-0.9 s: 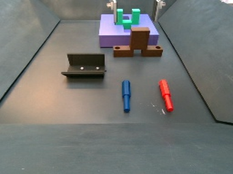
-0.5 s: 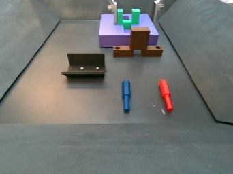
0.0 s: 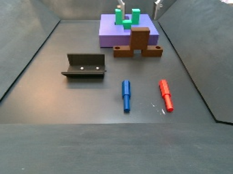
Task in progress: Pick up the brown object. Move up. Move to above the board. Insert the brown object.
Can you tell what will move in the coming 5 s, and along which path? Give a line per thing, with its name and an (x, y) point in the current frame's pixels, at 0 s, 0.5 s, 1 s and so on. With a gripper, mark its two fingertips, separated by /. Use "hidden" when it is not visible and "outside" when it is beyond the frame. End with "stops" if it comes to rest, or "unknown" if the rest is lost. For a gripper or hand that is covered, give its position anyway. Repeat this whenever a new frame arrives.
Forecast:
brown T-shaped block: (138, 43) (138, 43) (138, 43) (138, 43) (138, 43) (136, 43) (136, 41) (137, 40) (137, 40) (139, 27) hidden
gripper: (123, 18)/(152, 18) (128, 17)/(153, 18) (128, 26)/(153, 26) (125, 29)/(149, 29) (124, 36)/(147, 36) (124, 39)/(147, 39) (130, 37)/(140, 37) (130, 35)/(141, 35) (134, 36)/(144, 36) (134, 25)/(144, 24) outside

